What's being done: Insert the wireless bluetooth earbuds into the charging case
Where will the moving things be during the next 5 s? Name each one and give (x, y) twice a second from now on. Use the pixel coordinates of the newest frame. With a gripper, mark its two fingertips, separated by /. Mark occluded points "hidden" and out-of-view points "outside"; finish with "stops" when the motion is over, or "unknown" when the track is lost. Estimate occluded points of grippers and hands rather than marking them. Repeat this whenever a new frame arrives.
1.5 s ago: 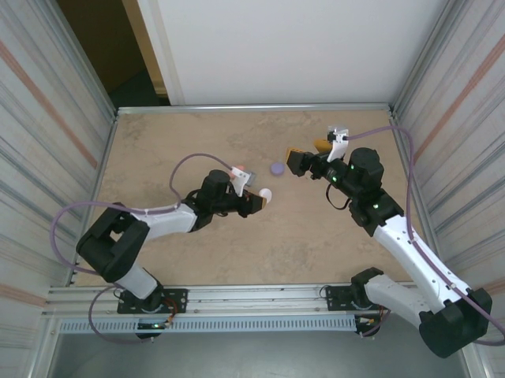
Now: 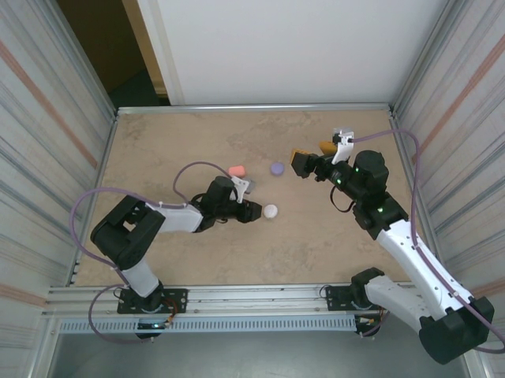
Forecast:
robot's left gripper: (256, 208)/(263, 211) (251, 199)/(260, 203) (219, 176)/(236, 183) (162, 176)/(191, 175) (132, 191)/(159, 181) (131, 194)/(158, 182) (126, 193)/(155, 183) (127, 190)/(157, 183) (140, 187)/(168, 185) (152, 177)/(180, 179) (153, 175)/(179, 177)
robot's right gripper: (295, 150)/(319, 144) (296, 153)/(321, 147) (312, 161)/(339, 159) (329, 177)/(357, 180) (341, 184)/(368, 192) (337, 187)/(364, 192) (337, 181)/(364, 184) (339, 178)/(365, 181) (337, 174)/(363, 176) stops

